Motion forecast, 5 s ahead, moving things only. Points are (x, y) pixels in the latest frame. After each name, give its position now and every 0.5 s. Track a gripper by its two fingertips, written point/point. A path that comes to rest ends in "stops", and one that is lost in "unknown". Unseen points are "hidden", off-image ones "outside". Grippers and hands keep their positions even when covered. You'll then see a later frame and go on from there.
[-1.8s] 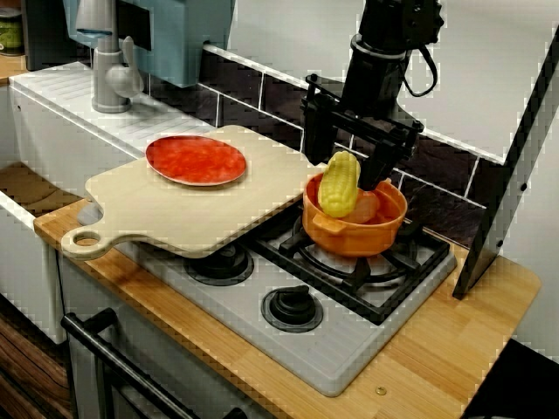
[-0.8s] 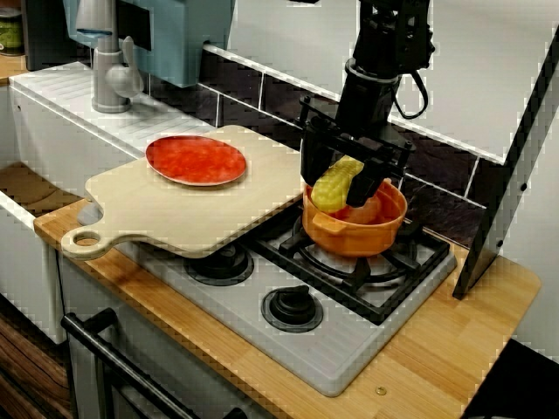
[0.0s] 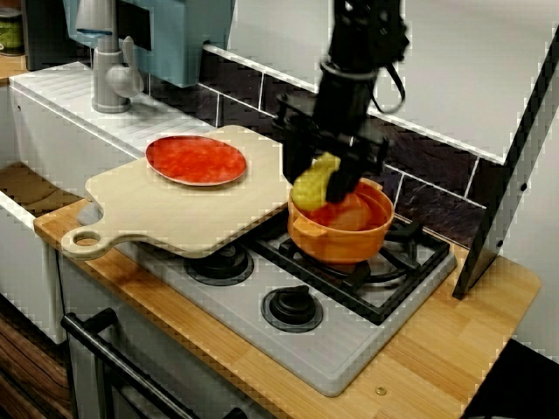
yellow toy corn: (318, 181) (293, 122) (283, 79) (248, 18) (222, 30) (202, 63) (182, 97) (175, 117) (176, 130) (178, 142) (179, 149)
black robot gripper: (293, 181)/(334, 201) (272, 125)/(311, 140) (258, 80)/(300, 93) (225, 16)/(267, 25) (201, 27)/(240, 38) (182, 62)/(220, 76) (164, 96)/(199, 113) (156, 112)/(192, 131) (156, 115)/(194, 135) (156, 118)/(196, 139) (174, 110)/(218, 131)

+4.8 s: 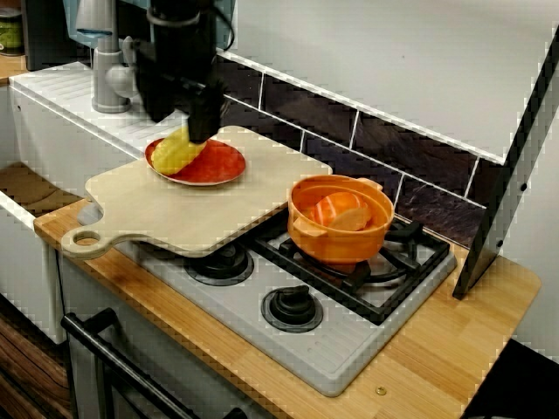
black robot gripper: (156, 120)/(197, 141) (202, 94)/(250, 116) (252, 100)/(305, 121) (298, 140)/(352, 161) (305, 148)/(356, 168) (317, 164)/(365, 188) (329, 180)/(375, 208) (334, 179)/(380, 207) (339, 179)/(386, 206) (350, 186)/(396, 214) (363, 196)/(409, 228)

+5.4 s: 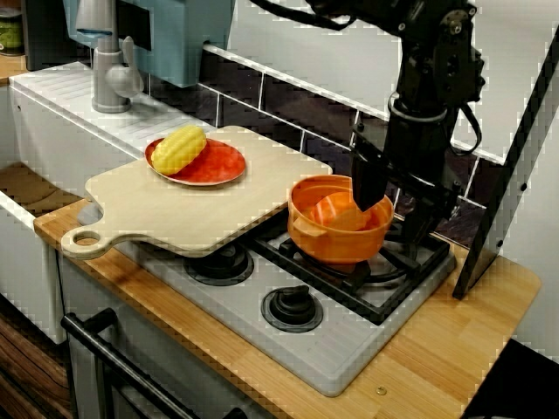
orange pot: (341, 218) (341, 218) (338, 217) (331, 211) (325, 194) (321, 177) (317, 156) (318, 143) (314, 130) (313, 119) (312, 108)
toy salmon sushi: (341, 214) (340, 214) (337, 212) (330, 205) (324, 188) (320, 171) (316, 149) (317, 135) (314, 122) (313, 111) (312, 99)
black robot gripper: (362, 209)/(409, 245) (351, 231)/(392, 265) (353, 239)/(376, 264) (352, 235)/(363, 250) (349, 215)/(360, 229) (345, 197)/(357, 211) (342, 174)/(356, 187) (344, 159)/(359, 172) (341, 147)/(356, 160) (340, 135)/(356, 147) (340, 123)/(356, 135)

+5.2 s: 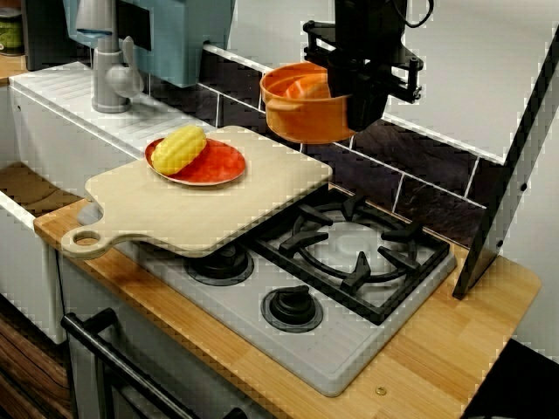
orange pot: (312, 103) (309, 97) (307, 90) (307, 83) (313, 90) (325, 120) (336, 153) (346, 186) (353, 208) stops
toy salmon sushi: (312, 94) (309, 88) (307, 82) (307, 75) (313, 82) (324, 112) (334, 145) (343, 179) (349, 201) stops
black robot gripper: (340, 118)/(355, 130) (336, 111)/(353, 124) (334, 104)/(351, 116) (334, 97)/(351, 108) (340, 105)/(357, 116) (351, 136)/(366, 149) (361, 171)/(374, 185) (369, 208)/(381, 222) (375, 232)/(385, 247) (375, 237)/(386, 253) (374, 237)/(383, 253)

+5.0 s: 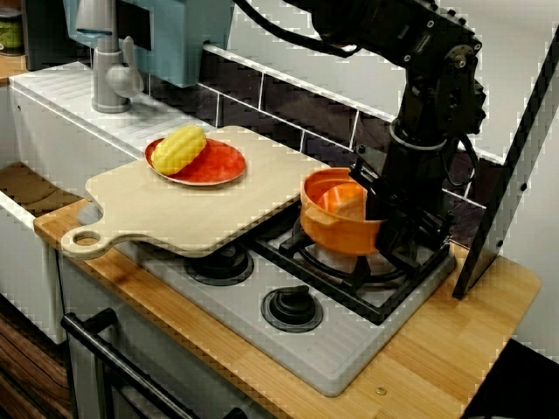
black robot gripper: (374, 237)/(383, 253) (359, 232)/(394, 264) (352, 222)/(393, 257) (345, 211)/(389, 244) (335, 194)/(379, 225) (321, 174)/(364, 203) (315, 173)/(358, 203) (316, 179)/(358, 209) (314, 187)/(355, 219) (313, 198)/(354, 230) (314, 204)/(351, 235)

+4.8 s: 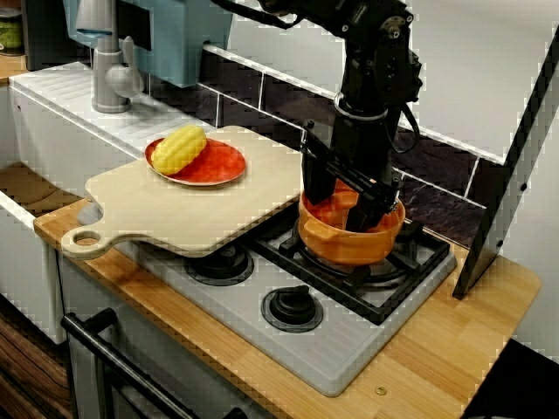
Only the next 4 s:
orange pot: (351, 220) (352, 219) (353, 219) (354, 218) (350, 218) (345, 217) (341, 216) stops
black robot gripper: (314, 203)/(353, 237) (315, 204)/(348, 232) (316, 204)/(344, 228) (317, 205)/(340, 223) (313, 206)/(340, 226) (309, 206)/(341, 229) (304, 207)/(343, 233) (302, 199)/(342, 228) (300, 185)/(341, 212)

